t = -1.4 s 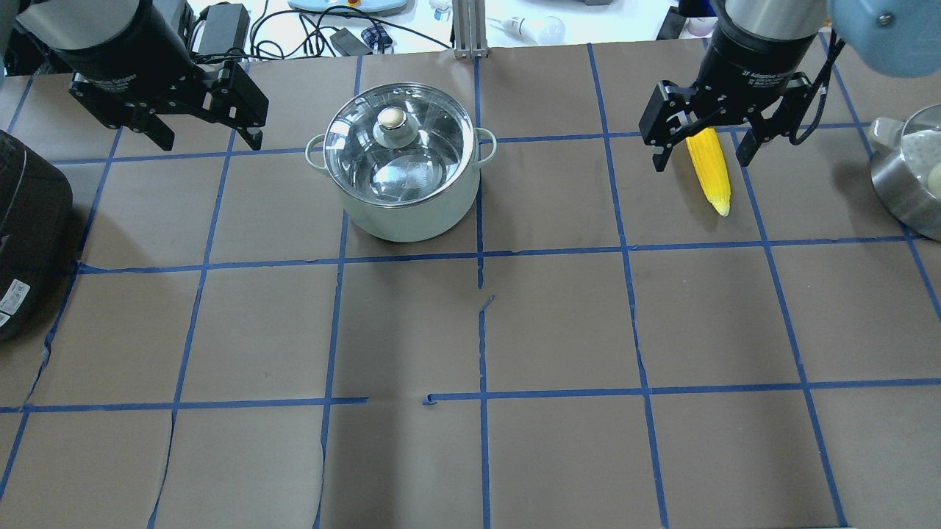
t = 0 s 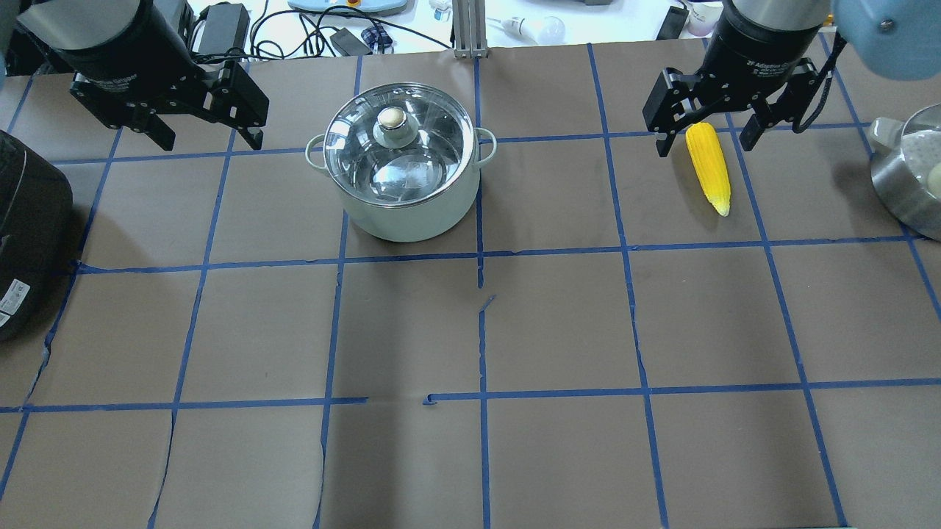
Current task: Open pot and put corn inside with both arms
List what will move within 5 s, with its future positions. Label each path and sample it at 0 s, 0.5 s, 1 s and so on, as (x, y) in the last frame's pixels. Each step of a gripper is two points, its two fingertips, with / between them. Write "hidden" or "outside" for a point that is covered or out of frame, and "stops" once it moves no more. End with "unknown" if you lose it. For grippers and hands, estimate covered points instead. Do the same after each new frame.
robot's left gripper: (178, 145)/(258, 143) (177, 144)/(258, 143) (178, 144)/(258, 143) (178, 145)/(258, 144) (178, 146)/(258, 144) (209, 102)/(287, 94) (310, 87)/(375, 77) (351, 104)/(408, 96) (366, 117)/(420, 110) (378, 128)/(415, 124) (377, 120)/(406, 116)
robot's right gripper: (665, 152)/(742, 147) (665, 153)/(742, 149) (662, 153)/(739, 149) (664, 151)/(741, 146) (667, 150)/(744, 146) (669, 148)/(746, 145) (691, 141)/(768, 141) (707, 131)/(781, 134) (704, 128)/(768, 129) (713, 152)/(767, 148) (696, 166)/(744, 161)

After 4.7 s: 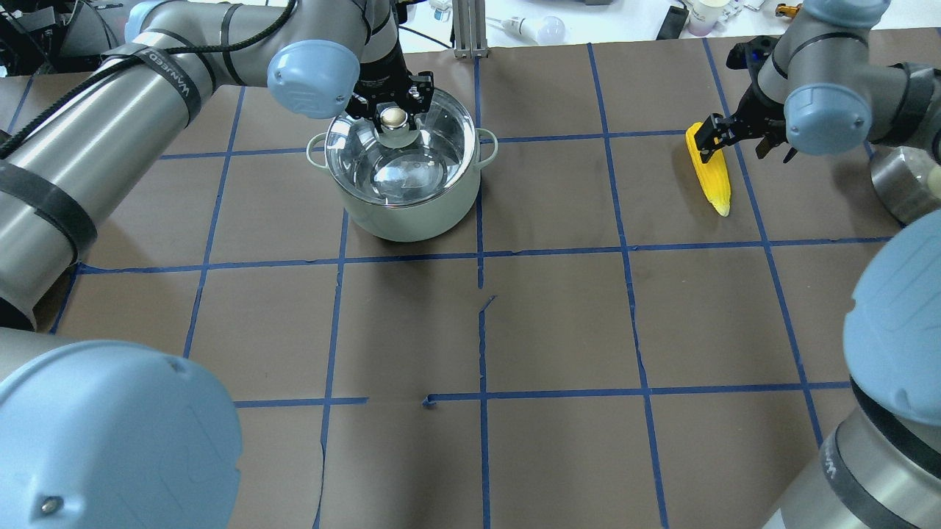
glass pot lid: (401, 143) (364, 131) (280, 134) (185, 175) (181, 232) (186, 252) (191, 259) (198, 264) stops
yellow corn cob: (709, 168) (709, 168) (709, 158) (710, 130) (585, 89) (465, 109) (426, 133) (410, 154) stops
robot's left gripper: (380, 128)/(412, 124) (367, 111)/(397, 108) (251, 102)/(282, 100) (160, 161)/(190, 159) (159, 219)/(187, 218) (164, 241)/(191, 238) (171, 247)/(197, 244) (165, 247)/(200, 244) (144, 225)/(197, 220) (137, 186)/(197, 177) (176, 143)/(249, 133)
robot's right gripper: (707, 157)/(758, 153) (690, 170)/(737, 165) (696, 173)/(724, 169) (692, 132)/(715, 128) (574, 78)/(597, 76) (451, 107)/(454, 107) (412, 139)/(416, 139) (394, 143)/(422, 142) (378, 125)/(433, 123) (425, 108)/(484, 109) (545, 108)/(612, 115)

